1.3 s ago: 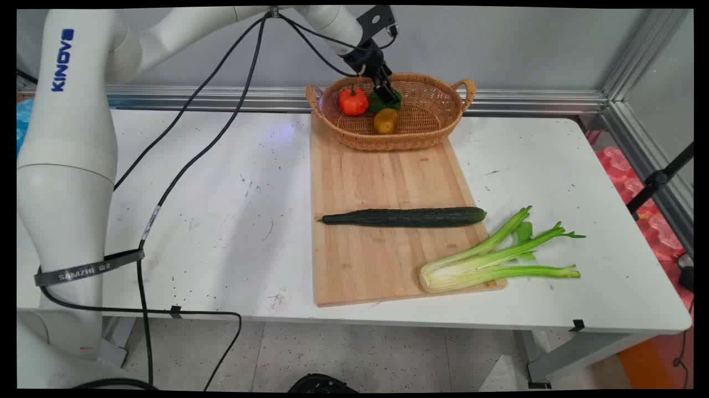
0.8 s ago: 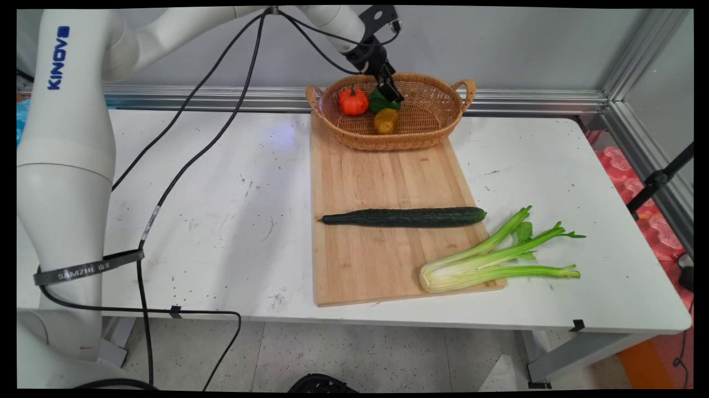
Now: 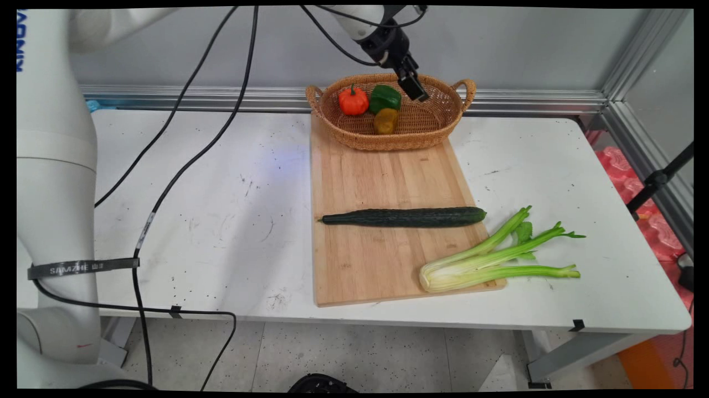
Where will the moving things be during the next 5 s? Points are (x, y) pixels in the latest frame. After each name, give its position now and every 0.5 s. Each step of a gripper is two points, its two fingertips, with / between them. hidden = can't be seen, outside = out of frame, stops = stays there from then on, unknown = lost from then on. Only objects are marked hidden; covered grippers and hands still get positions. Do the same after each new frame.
dark green cucumber: (405, 218) (405, 218) (405, 218) (405, 218) (405, 218) (405, 218) (405, 218) (405, 218) (409, 216) (429, 180) (453, 132)
robot gripper: (421, 101)/(418, 84) (416, 136)/(413, 114) (406, 173)/(404, 149) (393, 208)/(392, 185) (395, 219)/(393, 196) (399, 226)/(397, 203) (403, 231)/(400, 207) (402, 229)/(400, 213) (405, 226)/(403, 212) (424, 189)/(422, 176) (448, 140)/(445, 127)

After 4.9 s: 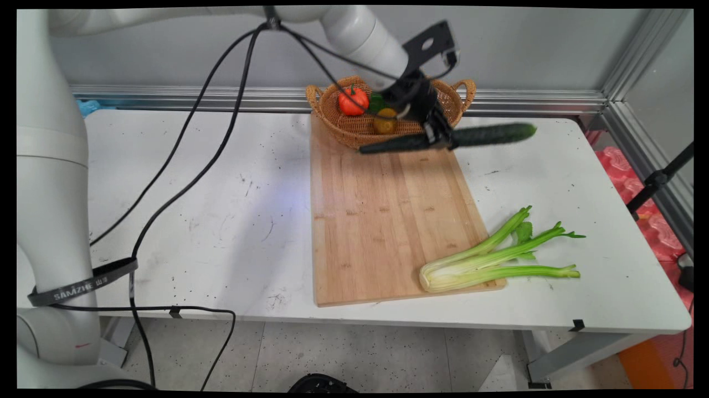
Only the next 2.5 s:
dark green cucumber: (451, 138) (451, 101) (440, 89) (427, 92) (419, 100) (413, 109)
robot gripper: (445, 147)/(443, 134) (448, 110)/(445, 97) (437, 97)/(435, 85) (423, 100)/(422, 89) (414, 107)/(413, 97) (408, 115)/(407, 105)

